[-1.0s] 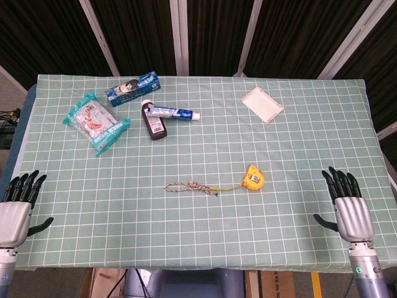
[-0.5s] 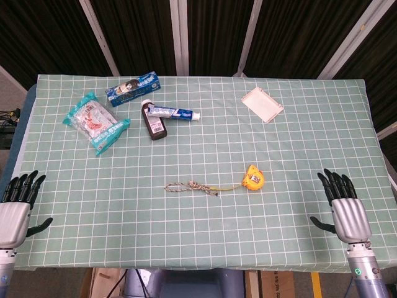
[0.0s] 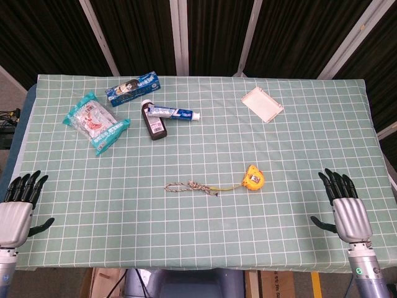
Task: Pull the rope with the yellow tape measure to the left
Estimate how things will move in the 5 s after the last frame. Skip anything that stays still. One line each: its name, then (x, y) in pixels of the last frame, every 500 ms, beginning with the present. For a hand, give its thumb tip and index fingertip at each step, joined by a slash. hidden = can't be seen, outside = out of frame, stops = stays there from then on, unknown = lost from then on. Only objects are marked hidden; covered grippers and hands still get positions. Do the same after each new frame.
yellow tape measure: (253, 179) (253, 179) (253, 179) (253, 179) (253, 179) (253, 179) (253, 179) (253, 179) (239, 179) (205, 180) (161, 181)
knotted braided rope: (193, 188) (193, 188) (193, 188) (193, 188) (193, 188) (193, 188) (193, 188) (192, 188) (177, 183) (142, 173) (95, 170)
left robot hand: (54, 219)/(48, 176) (66, 213)/(68, 170) (114, 197)/(122, 166) (154, 189)/(159, 171) (174, 192)/(178, 183) (180, 193)/(182, 186) (178, 193)/(180, 189) (177, 191)/(178, 189) (162, 185)/(162, 183) (126, 173)/(126, 170) (76, 169)/(77, 167)
right robot hand: (311, 217)/(319, 173) (312, 217)/(321, 173) (311, 216)/(321, 172) (309, 216)/(320, 171) (307, 216)/(318, 171) (306, 217)/(317, 171) (306, 217)/(317, 172) (305, 217)/(316, 172) (304, 218)/(314, 172) (303, 218)/(312, 173) (301, 219)/(309, 173)

